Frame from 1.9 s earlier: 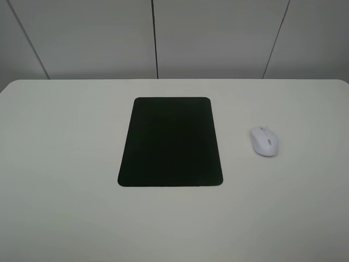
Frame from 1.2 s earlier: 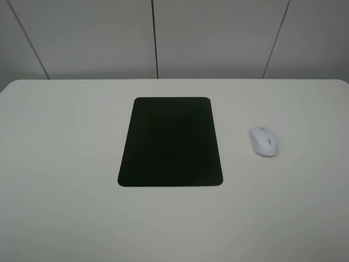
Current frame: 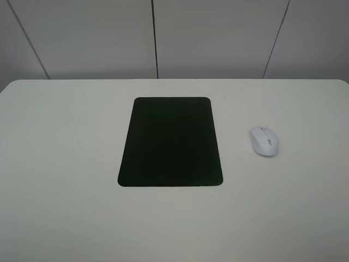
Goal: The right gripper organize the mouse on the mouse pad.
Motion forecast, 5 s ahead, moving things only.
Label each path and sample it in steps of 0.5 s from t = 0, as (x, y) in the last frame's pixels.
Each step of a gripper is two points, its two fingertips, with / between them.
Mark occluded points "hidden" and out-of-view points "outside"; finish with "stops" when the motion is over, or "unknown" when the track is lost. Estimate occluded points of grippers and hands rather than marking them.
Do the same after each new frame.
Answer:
right gripper: outside (344, 103)/(348, 100) (278, 102)/(314, 98) (254, 120)/(288, 118) (249, 139)/(281, 136) (251, 140)/(283, 137) (249, 143)/(281, 141) (248, 146)/(279, 144) (248, 146)/(279, 145) (251, 146)/(278, 143) (252, 146)/(278, 143)

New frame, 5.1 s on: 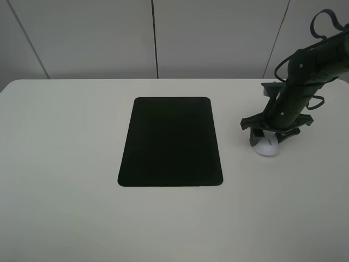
white computer mouse: (265, 141) (265, 139) (245, 121) (203, 103) (182, 112) (170, 119) (171, 124) stops
right gripper: (252, 146)/(278, 143) (252, 144)/(279, 141) (231, 126)/(258, 123) (190, 107)/(217, 104) (169, 115)/(194, 114) (157, 122)/(182, 121) (159, 127)/(183, 126) (160, 129)/(184, 128) (157, 127)/(187, 126) (152, 125)/(193, 123) (174, 119)/(214, 118)

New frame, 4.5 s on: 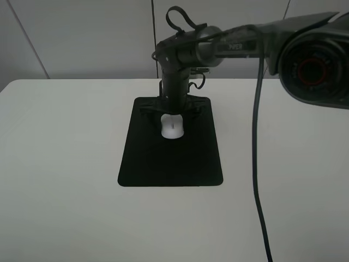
right gripper: (152, 125)/(193, 123) (175, 119)/(215, 118) (198, 113)/(237, 112) (229, 109)/(268, 110) (277, 112)/(321, 120) outside outside outside outside outside outside

